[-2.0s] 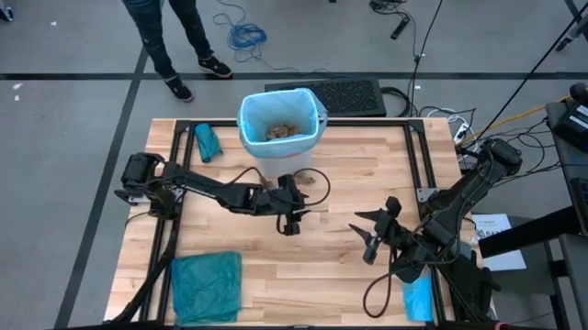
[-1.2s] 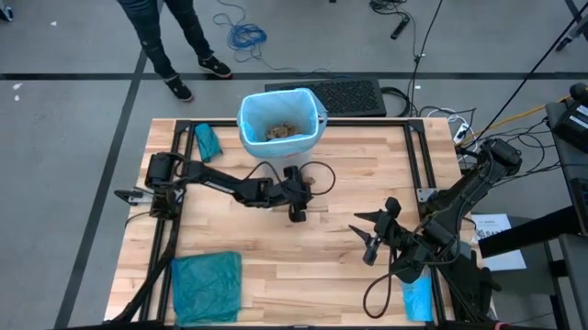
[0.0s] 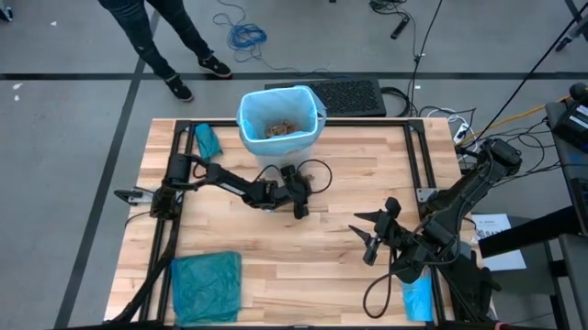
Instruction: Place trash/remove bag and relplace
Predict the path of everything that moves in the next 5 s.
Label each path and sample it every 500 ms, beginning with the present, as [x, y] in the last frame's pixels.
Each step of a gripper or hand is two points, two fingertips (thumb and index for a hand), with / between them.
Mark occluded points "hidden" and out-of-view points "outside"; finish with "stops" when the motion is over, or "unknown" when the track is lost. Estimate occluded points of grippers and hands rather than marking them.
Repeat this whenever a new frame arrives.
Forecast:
crumpled brown paper: [305, 182] [306, 186] [309, 193] [312, 197] [313, 196] hidden hidden hidden hidden [327, 225] [316, 199]
robot's left gripper: [308, 179]/[312, 190] [310, 178]/[314, 188] [313, 197]/[316, 208] [322, 217]/[322, 230] [321, 190]/[323, 202] [320, 188]/[321, 200] [318, 191]/[319, 202] [318, 199]/[319, 201] [332, 222]/[332, 222] [334, 226]/[334, 226] [326, 200]/[326, 200]

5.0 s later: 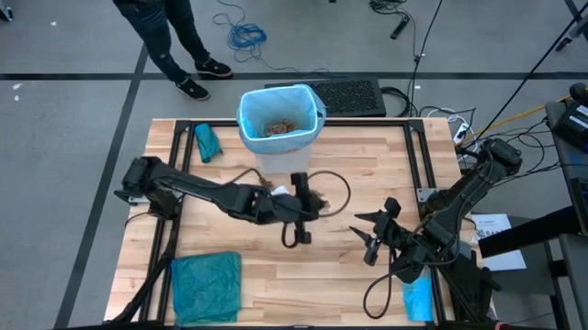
crumpled brown paper: [317, 202] [309, 159] hidden [288, 116] [287, 116] [285, 117] stops
gloved human hand: outside outside [157, 24]/[155, 36] [170, 9]/[167, 18] outside outside outside [146, 11]/[142, 22] [118, 34]/[122, 45] [132, 12]/[129, 22] outside
robot's left gripper: [327, 203]/[327, 203] [316, 157]/[316, 157] [304, 126]/[304, 126] [291, 106]/[291, 106] [279, 105]/[279, 106] [276, 103]/[282, 112] [277, 98]/[282, 108] [292, 159]/[293, 173] [280, 188]/[283, 200] [267, 188]/[271, 197] [264, 188]/[269, 197]

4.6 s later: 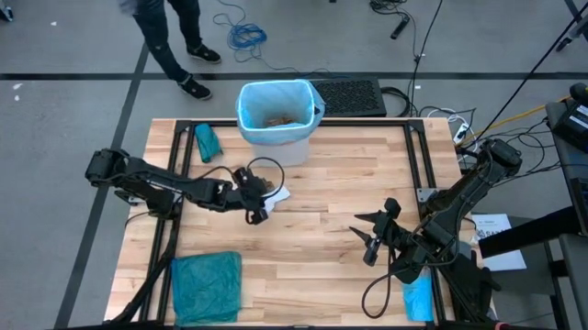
crumpled brown paper: [266, 187] [266, 187] [266, 187] [266, 187] [266, 187] [266, 187] [267, 187] [272, 187] [288, 188] [299, 182] [310, 176]
white paper scrap: [275, 198] [275, 198] [275, 198] [275, 198] [275, 198] [275, 198] [275, 198] [279, 201] [284, 208] stops
robot's left gripper: [265, 187]/[269, 197] [265, 189]/[269, 198] [266, 185]/[271, 194] [266, 184]/[271, 192] [265, 182]/[271, 191] [265, 184]/[271, 192] [268, 189]/[268, 190] [273, 190]/[273, 191] [290, 193]/[290, 193] [304, 195]/[304, 195] [311, 186]/[311, 186]

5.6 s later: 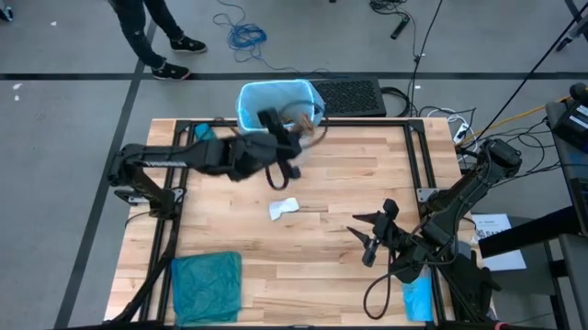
crumpled brown paper: [304, 126] hidden hidden hidden [279, 104] [282, 112] [282, 120] stops
robot's left gripper: [303, 129]/[303, 129] [280, 98]/[280, 98] [273, 95]/[274, 96] [273, 96]/[274, 97] [276, 100]/[277, 101] [278, 102]/[279, 104] [276, 102]/[280, 110] [297, 152]/[299, 162] [306, 196]/[306, 205] [289, 209]/[290, 217] [280, 201]/[282, 209]

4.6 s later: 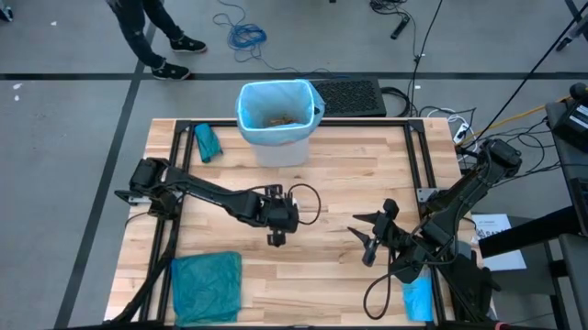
white paper scrap: [284, 208] [284, 208] [284, 208] [284, 208] [284, 208] [286, 210] [299, 216] [311, 192] [294, 123] [279, 98] [279, 104]
gloved human hand: outside [122, 5]/[123, 15] [124, 7]/[125, 18] outside outside outside outside outside outside [99, 5]/[102, 14] outside
robot's left gripper: [286, 208]/[286, 216] [278, 199]/[281, 207] [270, 198]/[273, 204] [268, 199]/[271, 204] [270, 200]/[273, 206] [277, 207]/[278, 208] [292, 218]/[292, 218] [298, 205]/[298, 205] [282, 113]/[282, 113] [266, 99]/[266, 99] [273, 105]/[273, 105]

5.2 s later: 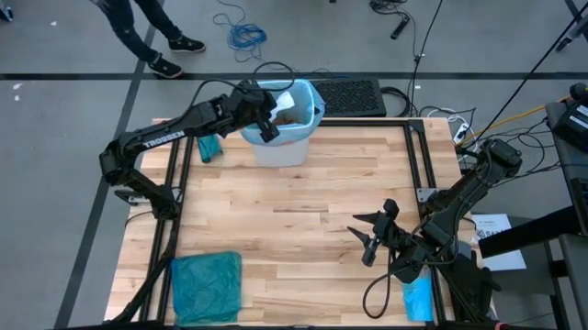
white paper scrap: [279, 105] [278, 107] [277, 108] [278, 115] [278, 127] stops
robot's left gripper: [273, 106]/[273, 106] [270, 109]/[270, 109] [270, 109]/[270, 109] [270, 108]/[271, 110] [269, 106]/[274, 113] [275, 105]/[280, 114] [267, 133]/[271, 142] [265, 158]/[267, 169] [254, 146]/[258, 155] [242, 124]/[250, 131] [230, 101]/[239, 105]
robot's right gripper: [348, 226]/[353, 216] [348, 226]/[353, 216] [348, 226]/[353, 216] [348, 226]/[353, 216] [348, 226]/[353, 216] [348, 226]/[353, 216] [340, 222]/[346, 213] [340, 201]/[345, 192] [342, 171]/[344, 164] [348, 163]/[350, 155] [355, 130]/[359, 127]

